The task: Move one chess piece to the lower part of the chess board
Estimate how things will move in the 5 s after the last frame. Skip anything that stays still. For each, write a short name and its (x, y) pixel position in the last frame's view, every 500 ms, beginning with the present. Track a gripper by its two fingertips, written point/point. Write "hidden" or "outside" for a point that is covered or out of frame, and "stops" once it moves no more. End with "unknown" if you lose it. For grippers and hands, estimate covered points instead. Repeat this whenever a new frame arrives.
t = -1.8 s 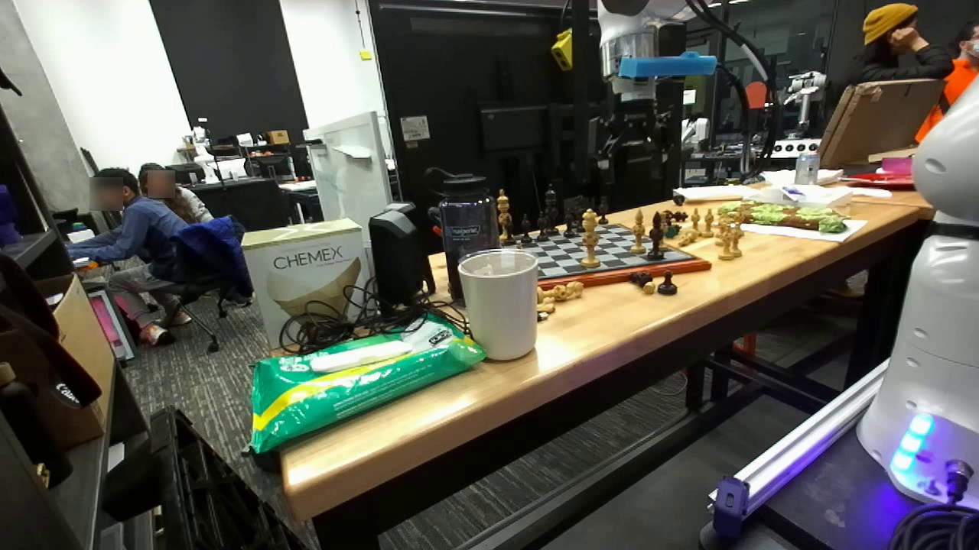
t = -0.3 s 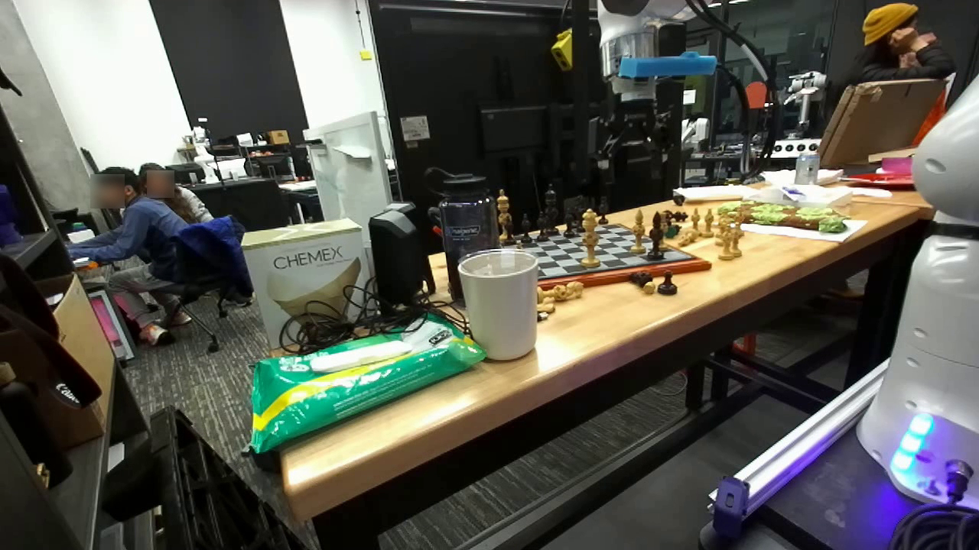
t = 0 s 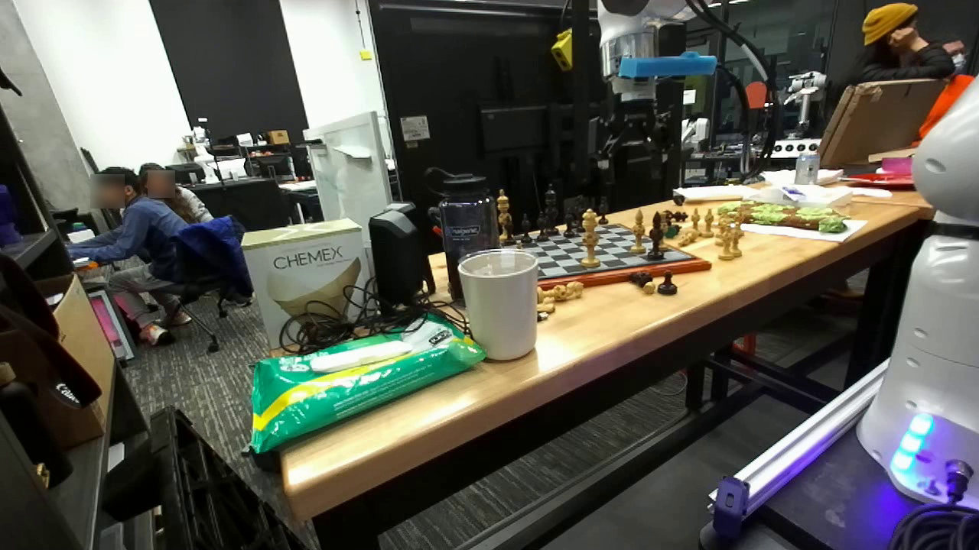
black robot gripper: (601, 180)/(658, 182) (601, 180)/(658, 182) (600, 183)/(657, 185) (602, 190)/(658, 191) (603, 196)/(660, 194) (586, 197)/(642, 196) (582, 197)/(639, 196) (556, 197)/(609, 195) (524, 192)/(570, 190) (504, 185)/(547, 184) (499, 191)/(539, 189)

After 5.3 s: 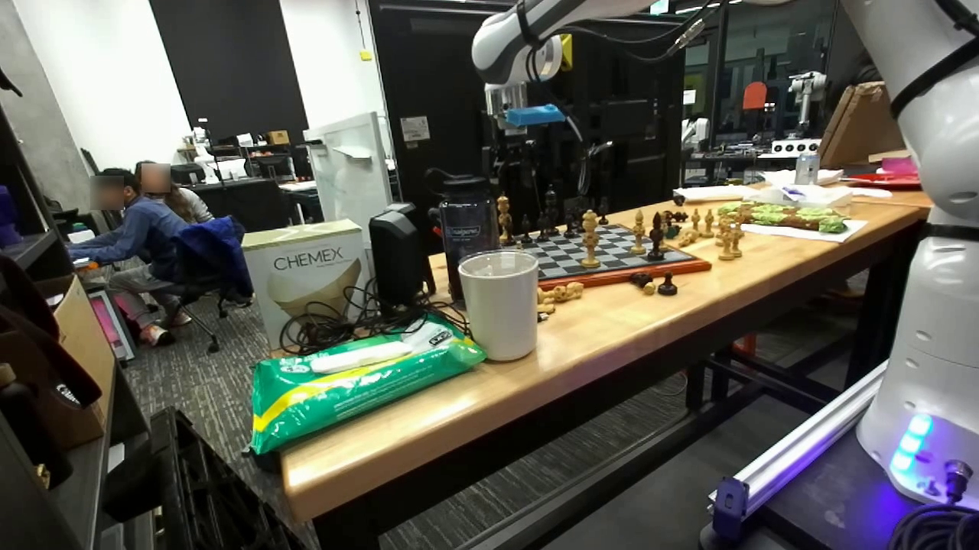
light wooden chess king: (505, 217) (505, 217) (505, 217) (505, 217) (505, 217) (507, 190) (509, 158) (526, 144) (542, 165) (556, 191) (559, 194)
black robot gripper: (496, 194)/(535, 192) (494, 205)/(534, 203) (489, 209)/(529, 208) (489, 214)/(526, 212) (495, 210)/(514, 208) (498, 180)/(514, 178) (501, 145)/(515, 144) (519, 130)/(532, 128) (534, 152)/(549, 150) (548, 179)/(563, 177) (551, 182)/(566, 180)

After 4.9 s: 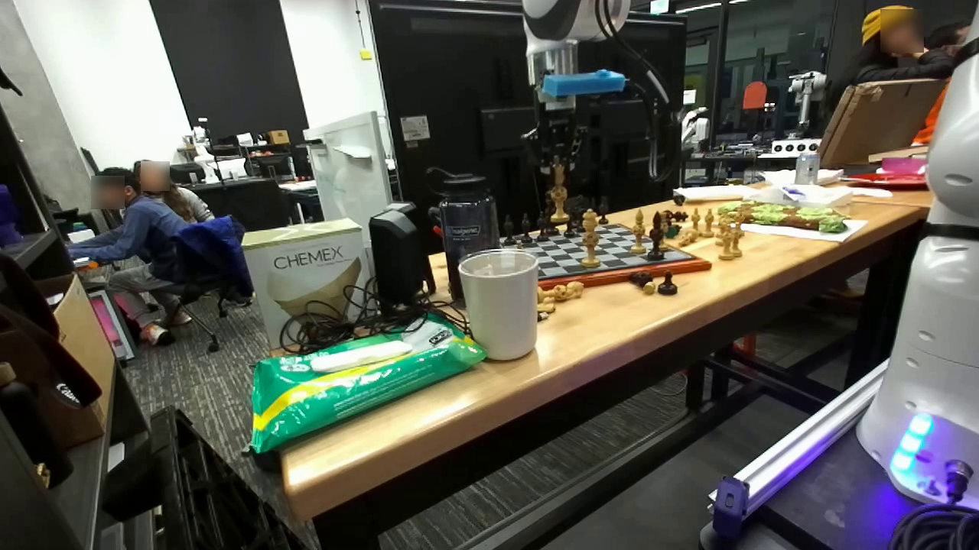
light wooden chess king: (558, 194) (560, 194) (575, 192) (590, 190) (602, 198) (612, 208) (618, 217) (618, 221) (618, 226) (618, 231) (616, 234)
black robot gripper: (551, 182)/(566, 180) (552, 182)/(567, 180) (567, 180)/(582, 179) (583, 178)/(598, 177) (595, 186)/(610, 187) (605, 198)/(622, 199) (612, 209)/(629, 210) (612, 213)/(629, 215) (611, 218)/(628, 220) (610, 224)/(627, 226) (605, 227)/(628, 228)

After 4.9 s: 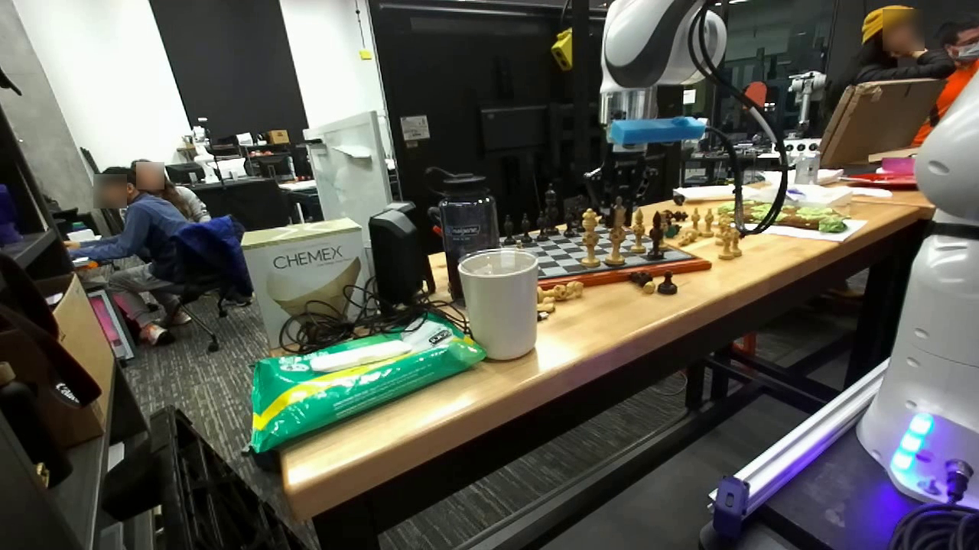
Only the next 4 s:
black robot gripper: (609, 228)/(626, 229) (593, 225)/(636, 226) (584, 217)/(644, 218) (581, 212)/(642, 212) (578, 205)/(639, 205) (576, 189)/(638, 189) (572, 174)/(636, 173) (573, 162)/(637, 160) (575, 157)/(639, 156)

